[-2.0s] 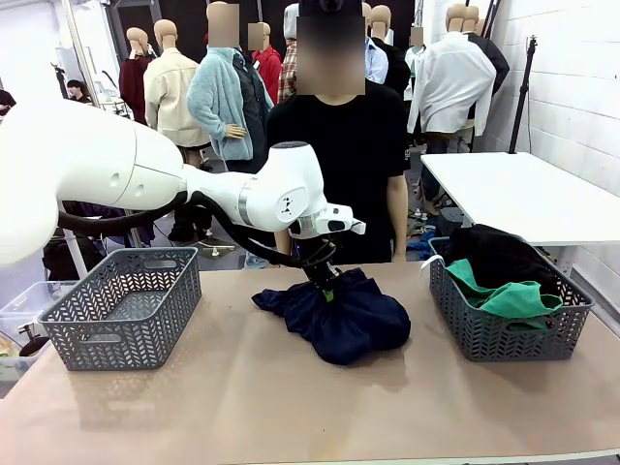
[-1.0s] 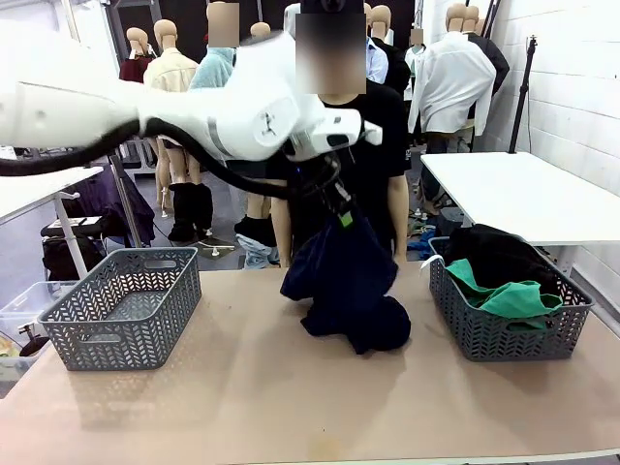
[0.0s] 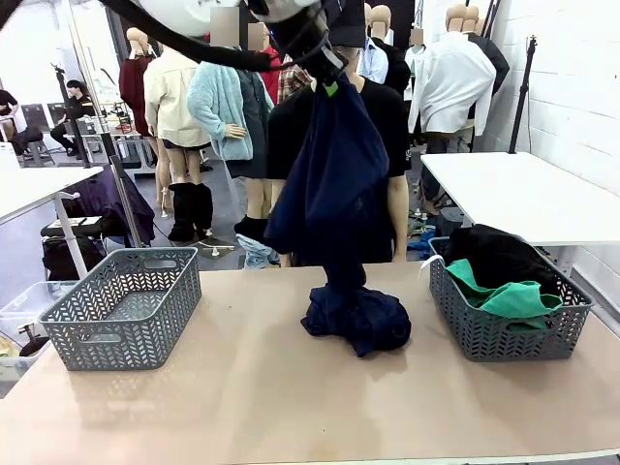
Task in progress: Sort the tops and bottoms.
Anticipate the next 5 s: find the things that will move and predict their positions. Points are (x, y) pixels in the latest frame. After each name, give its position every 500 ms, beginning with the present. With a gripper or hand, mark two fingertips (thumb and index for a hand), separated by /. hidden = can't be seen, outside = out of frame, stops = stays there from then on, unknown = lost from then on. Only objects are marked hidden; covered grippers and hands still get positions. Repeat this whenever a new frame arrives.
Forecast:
navy blue garment: (332, 187) (333, 188) (334, 187) (334, 187) (332, 187) (332, 188) (332, 187) (381, 178) (441, 166) (494, 157) (536, 153)
human hand on the right: (392, 285)/(398, 298) (387, 281)/(393, 294) (433, 241)/(443, 257) (478, 201)/(493, 220) (466, 195)/(483, 217) (461, 195)/(480, 219) (463, 191)/(480, 215) (465, 191)/(481, 213) stops
robot's left gripper: (331, 87)/(329, 86) (329, 88)/(328, 87) (330, 86)/(328, 85) (330, 85)/(329, 84) (330, 86)/(329, 84) (330, 86)/(329, 84) (330, 86)/(329, 84) (330, 86)/(329, 85) (400, 84)/(398, 83) (525, 50)/(523, 49) (552, 36)/(550, 35)

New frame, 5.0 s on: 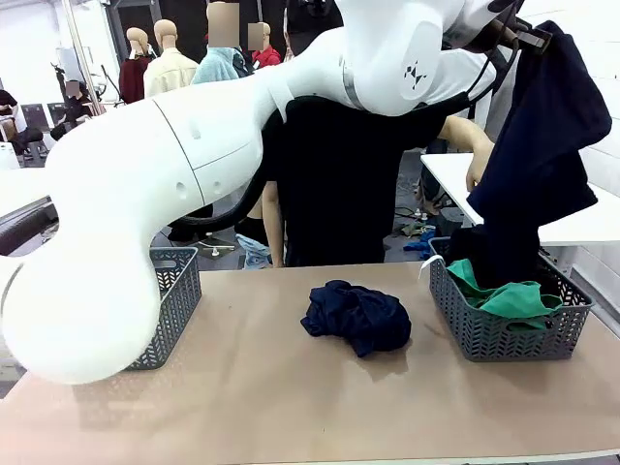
navy blue garment: (536, 153) (523, 172) (510, 192) (500, 215) (498, 242) (500, 254) stops
robot's left gripper: (552, 36)/(550, 35) (549, 35)/(546, 34) (547, 46)/(545, 45) (511, 130)/(509, 130) (532, 192)/(530, 192) (527, 227)/(525, 226) (531, 218)/(529, 218) (531, 219)/(529, 219) (532, 220)/(530, 219) (543, 224)/(524, 216) (525, 217)/(494, 198)

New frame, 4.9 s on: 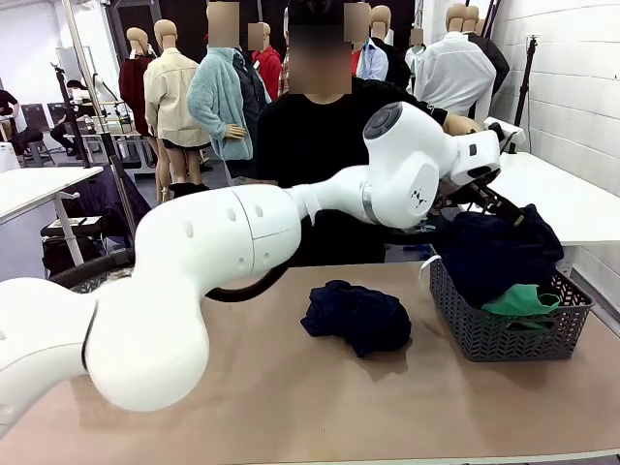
human hand on the right: (468, 187)/(479, 207) (469, 187)/(478, 206) (465, 193)/(474, 211) (441, 223)/(454, 235) (391, 280)/(397, 294) stops
robot's left gripper: (530, 220)/(500, 204) (499, 196)/(470, 169) (390, 141)/(351, 130) (338, 185)/(294, 186) (341, 176)/(297, 178) (202, 128)/(154, 136) (106, 193)/(56, 209) (126, 213)/(77, 224) stops
robot's right gripper: outside outside outside outside outside outside outside outside outside outside/(597, 35) (492, 96)/(453, 105)

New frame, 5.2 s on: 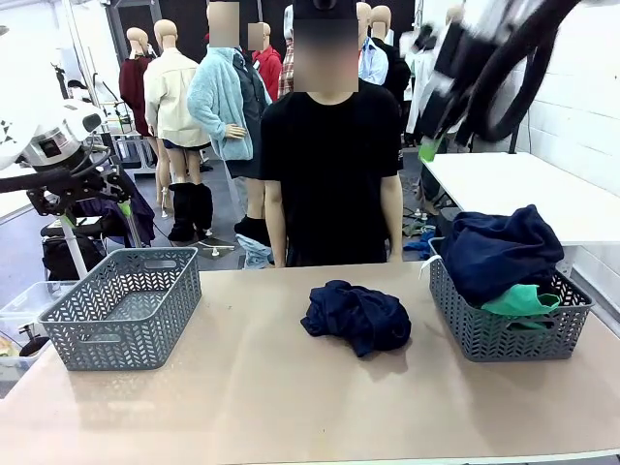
robot's right gripper: (463, 141)/(428, 153) (434, 192)/(396, 205) (434, 188)/(396, 201) (394, 216)/(361, 229) (386, 260)/(354, 269) (374, 285)/(344, 298) (365, 298)/(335, 310) (366, 305)/(338, 318) (363, 310)/(345, 320) (356, 314)/(352, 316) (360, 301)/(356, 303)

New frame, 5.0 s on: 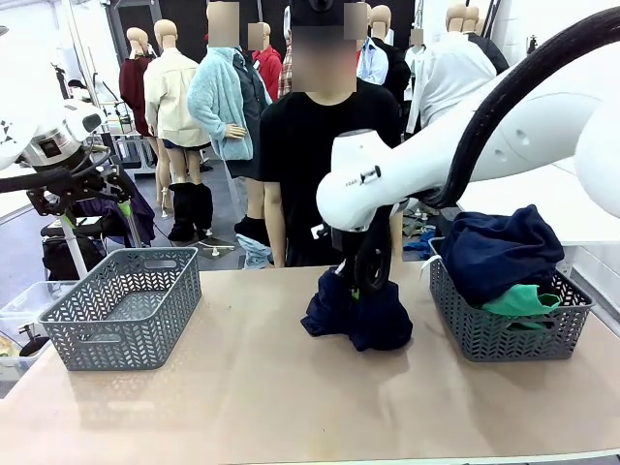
navy blue garment with small logo: (359, 311) (364, 292) (373, 255) (367, 233) stops
human hand on the right: (389, 284)/(395, 297) (389, 284)/(395, 297) (389, 284)/(395, 297) (389, 284)/(395, 297) (389, 284)/(395, 297) (409, 261)/(417, 275) (442, 222)/(453, 237) (476, 184)/(489, 199) (468, 185)/(482, 201) stops
robot's right gripper: (360, 301)/(356, 303) (367, 245)/(363, 248) (370, 185)/(366, 189) (371, 134)/(367, 138) (370, 146)/(366, 149) stops

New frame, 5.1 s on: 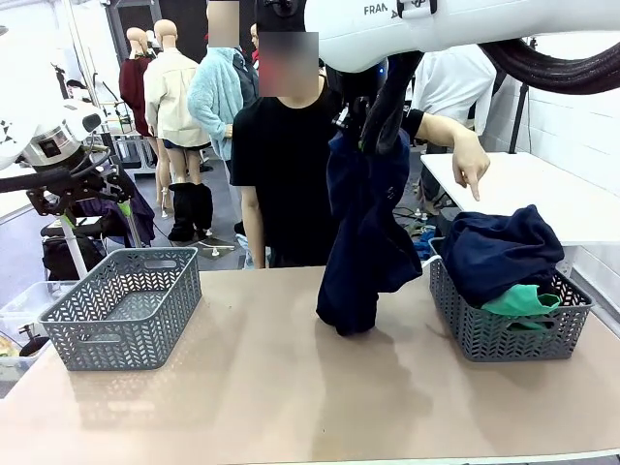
navy blue garment: (501, 253) (501, 253) (501, 253) (501, 253) (501, 255) (501, 261) (501, 266) stops
navy blue garment with small logo: (367, 231) (367, 231) (397, 176) (465, 113) (552, 118) (536, 186) (529, 219) (523, 244) stops
human hand on the right: (464, 186)/(478, 201) (475, 183)/(487, 198) (479, 184)/(490, 199) (481, 184)/(492, 200) (480, 182)/(489, 198) (477, 180)/(487, 195) (474, 178)/(484, 193) (471, 177)/(481, 192) stops
robot's right gripper: (371, 145)/(366, 149) (371, 145)/(366, 149) (388, 114)/(383, 117) outside outside (540, 101)/(533, 101) (495, 167)/(489, 166) (490, 212)/(484, 211) (503, 205)/(484, 202) (537, 184)/(491, 179) (558, 134)/(500, 134)

